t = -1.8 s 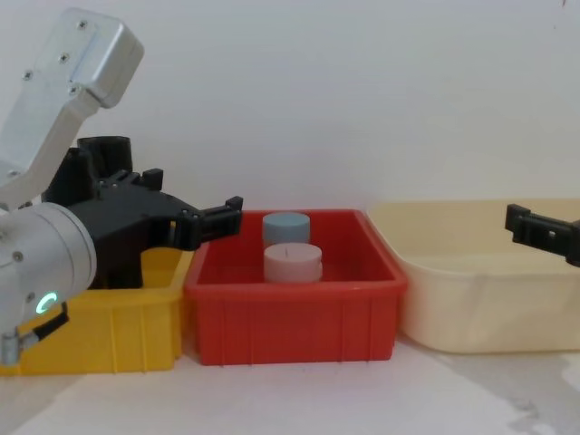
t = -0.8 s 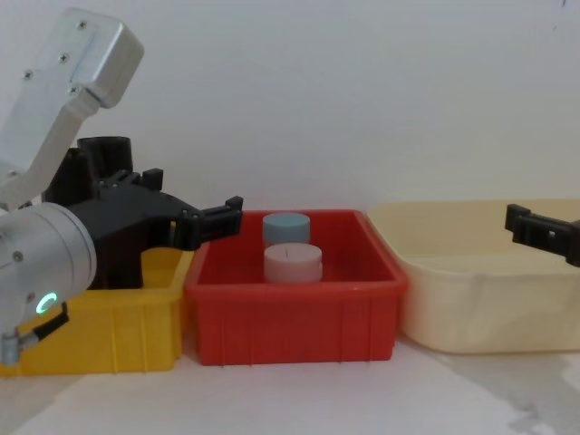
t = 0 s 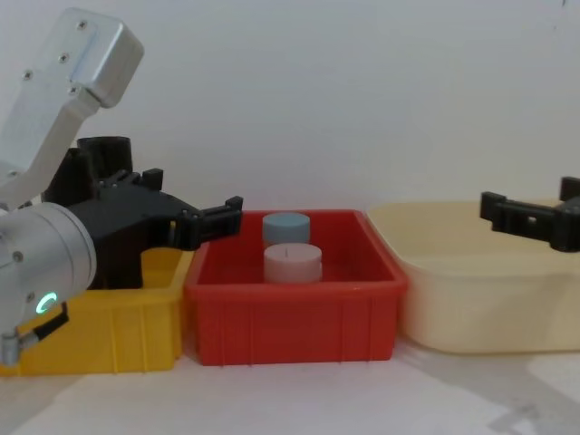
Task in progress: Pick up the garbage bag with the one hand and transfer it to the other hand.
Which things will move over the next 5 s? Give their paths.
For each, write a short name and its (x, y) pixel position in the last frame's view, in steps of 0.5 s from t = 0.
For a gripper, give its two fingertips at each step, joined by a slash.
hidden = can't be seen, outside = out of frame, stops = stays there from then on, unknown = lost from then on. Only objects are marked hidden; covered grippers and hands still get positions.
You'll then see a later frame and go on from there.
pink-lidded toothpick jar: (293, 291) (293, 291) (293, 291) (293, 291) (293, 291) (293, 291) (294, 289) (297, 266) (328, 169) (396, 150) (465, 177)
robot's right gripper: (487, 202)/(563, 183) (397, 191)/(465, 163) (328, 211)/(391, 178) (290, 242)/(350, 205) (265, 263)/(324, 224) (258, 268)/(316, 233) (264, 264)/(306, 239) (267, 251)/(306, 229) (294, 136)/(336, 121) (383, 73)/(425, 59) (433, 132)/(472, 113)

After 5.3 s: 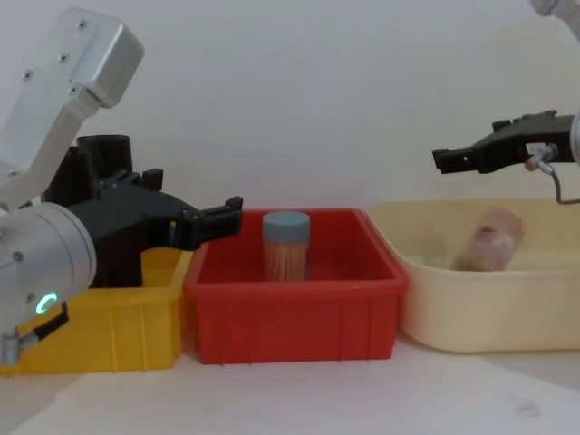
pink-lidded toothpick jar: (491, 246) (503, 256) stops
black garbage bag roll: (74, 236) (74, 236) (74, 236) (74, 236) (74, 236) (74, 236) (68, 236) (76, 221) (120, 149) (187, 84) (243, 95)
robot's left gripper: (166, 170)/(242, 198) (165, 168)/(241, 197) (139, 175)/(220, 200) (57, 183)/(146, 203) (20, 173)/(104, 190) (32, 170)/(106, 182) (52, 170)/(102, 177) (67, 165)/(99, 169) (114, 71)/(141, 73) outside/(205, 1) (245, 31)/(268, 31)
robot's right gripper: (437, 157)/(491, 128) (444, 171)/(501, 139) (447, 175)/(503, 142) stops

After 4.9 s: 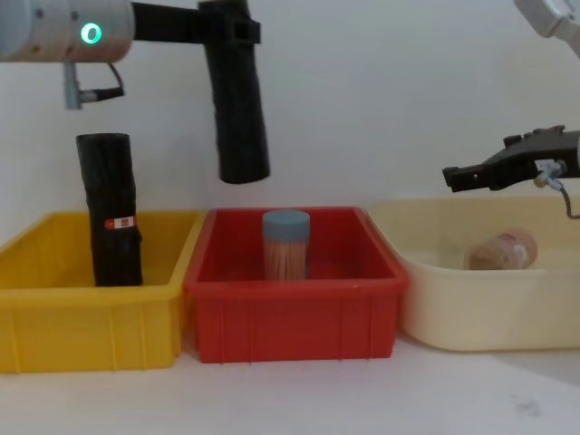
black garbage bag roll: (235, 92) (276, 111) (288, 114) (291, 116) (293, 116) (293, 116) (293, 116) (292, 116) (295, 112) (376, 107) (456, 102)
robot's left gripper: (235, 24)/(258, 25) (277, 46)/(299, 46) (290, 50)/(311, 50) (294, 51)/(315, 51) (295, 52)/(316, 52) (295, 52)/(317, 52) (295, 52)/(317, 52) (295, 52)/(316, 52) (285, 53)/(329, 51) (278, 53)/(336, 51) (278, 53)/(336, 51)
robot's right gripper: (448, 176)/(504, 143) (446, 174)/(502, 141) (419, 160)/(473, 129) (346, 164)/(395, 134) (286, 164)/(335, 135) (260, 152)/(312, 127) (250, 154)/(303, 132) (253, 153)/(289, 138) (262, 146)/(291, 135) (323, 111)/(353, 101) (421, 129)/(451, 118)

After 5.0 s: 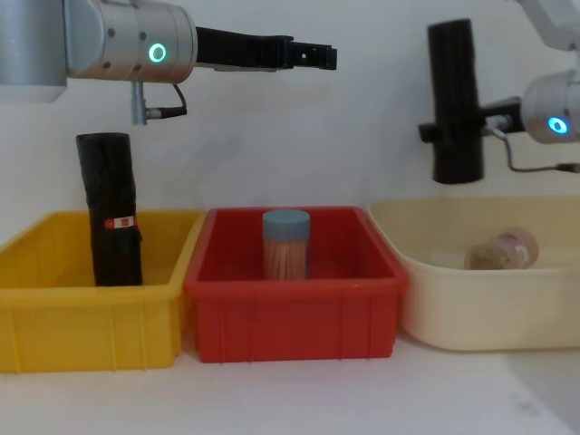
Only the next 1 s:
pink-lidded toothpick jar: (502, 253) (519, 255) (528, 257)
black garbage bag roll: (456, 102) (441, 192) (437, 229)
robot's right gripper: (421, 129)/(451, 118) (444, 169)/(487, 149) (449, 184)/(500, 159)

